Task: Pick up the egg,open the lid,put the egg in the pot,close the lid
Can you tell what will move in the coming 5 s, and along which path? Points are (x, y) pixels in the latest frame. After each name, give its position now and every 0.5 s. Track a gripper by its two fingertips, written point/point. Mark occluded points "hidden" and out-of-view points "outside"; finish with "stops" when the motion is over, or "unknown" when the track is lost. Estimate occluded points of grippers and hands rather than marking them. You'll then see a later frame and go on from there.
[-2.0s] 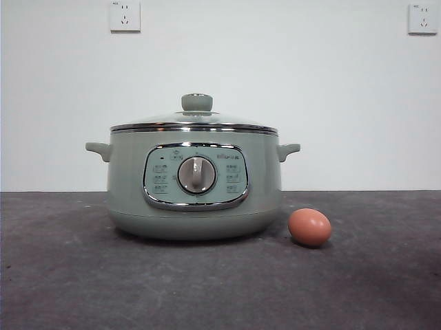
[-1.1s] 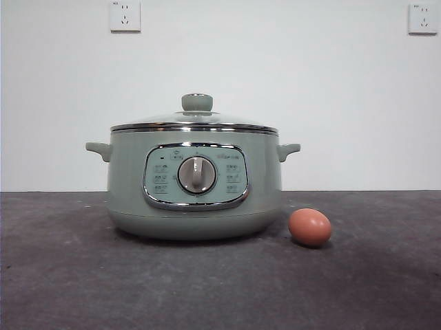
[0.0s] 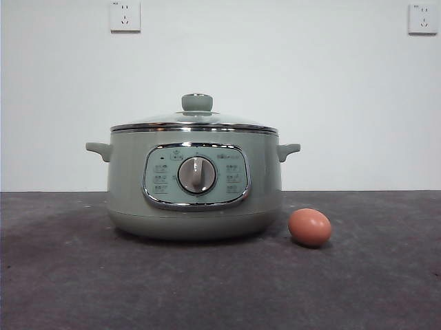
glass lid with knob: (194, 119) (194, 119) (194, 119) (194, 119) (194, 119) (194, 119) (194, 119) (194, 119) (194, 119) (192, 106) (183, 53)
left gripper: outside outside outside outside outside (145, 39)/(185, 5) (165, 73)/(204, 48) (177, 107)/(218, 94) (181, 111)/(215, 106) (181, 94)/(210, 91) (172, 30)/(203, 28)

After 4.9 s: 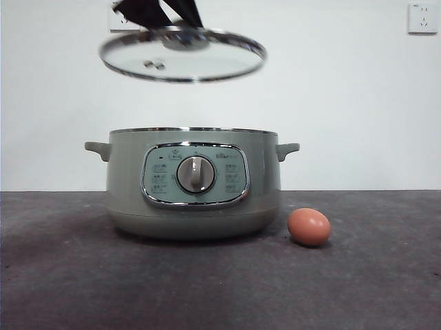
brown egg: (309, 228) (309, 228) (309, 228) (310, 228) (314, 227) (314, 200) (259, 93) (203, 105) hidden hidden hidden
right gripper: outside (333, 72)/(387, 109) (305, 158)/(358, 180) (287, 223)/(334, 233) (295, 225)/(326, 222) (295, 196)/(327, 196) (242, 86)/(272, 95) (189, 100)/(216, 106) (183, 167)/(216, 170) (179, 146)/(220, 149) (197, 32)/(241, 51)

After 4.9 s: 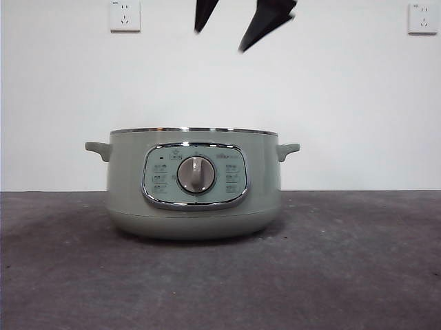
glass lid with knob: hidden hidden (165, 47) (182, 98) (187, 107) (188, 108) (190, 112) (195, 117) stops
left gripper: outside outside outside (174, 77)/(205, 76) (178, 87)/(208, 87) (180, 89)/(210, 89) (181, 95)/(211, 94) (184, 106)/(213, 103) stops

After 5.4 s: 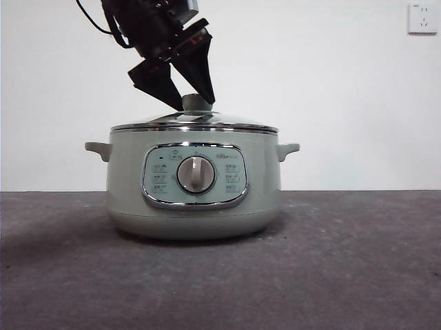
left gripper: (183, 111)/(213, 102) (174, 87)/(201, 74) outside outside outside outside outside outside outside outside outside

